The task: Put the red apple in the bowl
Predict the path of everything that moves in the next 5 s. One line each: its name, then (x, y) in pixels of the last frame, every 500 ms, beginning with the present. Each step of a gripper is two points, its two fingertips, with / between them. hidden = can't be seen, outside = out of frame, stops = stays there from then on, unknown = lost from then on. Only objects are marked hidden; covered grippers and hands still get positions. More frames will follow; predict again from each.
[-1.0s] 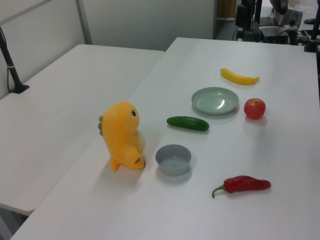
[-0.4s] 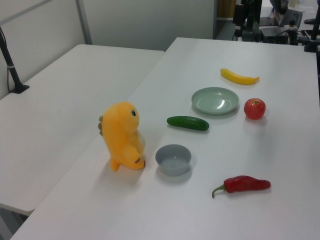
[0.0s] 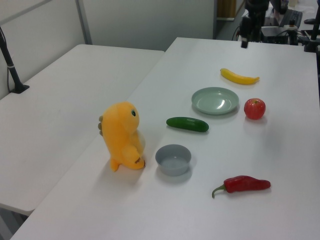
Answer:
red apple: (254, 109) (254, 109) (254, 109) (254, 109) (254, 109) (254, 109) (254, 109) (254, 110) (248, 106) (228, 98) (199, 108)
gripper: (254, 41)/(244, 48) (267, 61)/(261, 72) (271, 77)/(267, 89) (265, 90)/(261, 102) (264, 93)/(260, 106) (260, 95)/(257, 107) (259, 98)/(255, 111) (255, 103)/(252, 113) (252, 101)/(250, 111) (229, 89)/(228, 100) (200, 99)/(198, 110)

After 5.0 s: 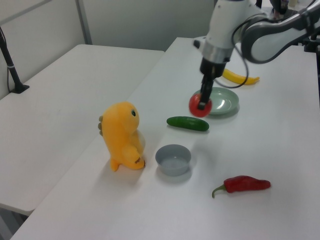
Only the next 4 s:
red apple: (200, 106) (185, 133) (169, 143) (167, 155) (172, 157) stops
gripper: (202, 97)/(201, 108) (187, 122)/(184, 133) (173, 135)/(168, 146) (173, 135)/(167, 150) (174, 130)/(167, 145) (210, 88)/(205, 103) (235, 55)/(229, 67) (239, 47)/(231, 57) (239, 50)/(231, 60)

